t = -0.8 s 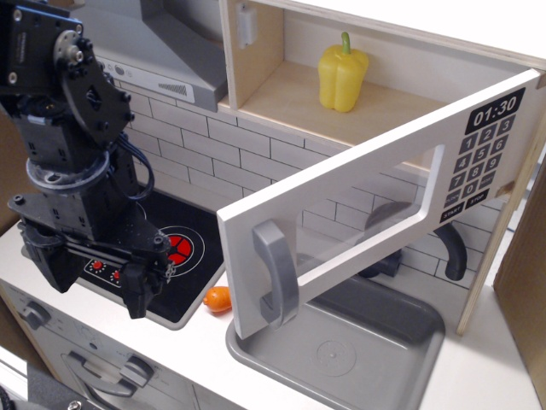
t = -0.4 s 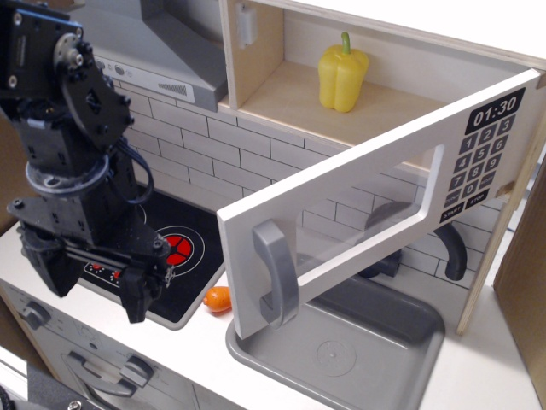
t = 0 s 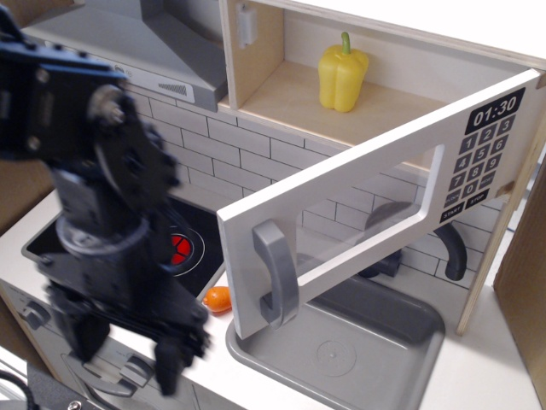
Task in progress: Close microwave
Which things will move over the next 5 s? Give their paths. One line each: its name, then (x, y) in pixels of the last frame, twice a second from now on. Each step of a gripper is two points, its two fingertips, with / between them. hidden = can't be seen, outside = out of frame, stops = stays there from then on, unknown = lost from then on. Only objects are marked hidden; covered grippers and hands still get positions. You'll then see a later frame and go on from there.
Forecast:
white microwave door: (382, 202) (382, 202) (382, 202) (382, 202) (377, 192) (368, 167) (360, 145) (360, 130) (362, 120) (366, 108) (371, 99)
black two-finger gripper: (85, 361)/(167, 395) (216, 392)/(315, 404) (335, 408)/(450, 408) (363, 337)/(463, 352) (325, 293)/(411, 310) (293, 250)/(370, 259) (289, 211)/(363, 214) (288, 181)/(359, 188) (293, 163)/(361, 173) (308, 147)/(374, 156) (319, 136)/(384, 143)

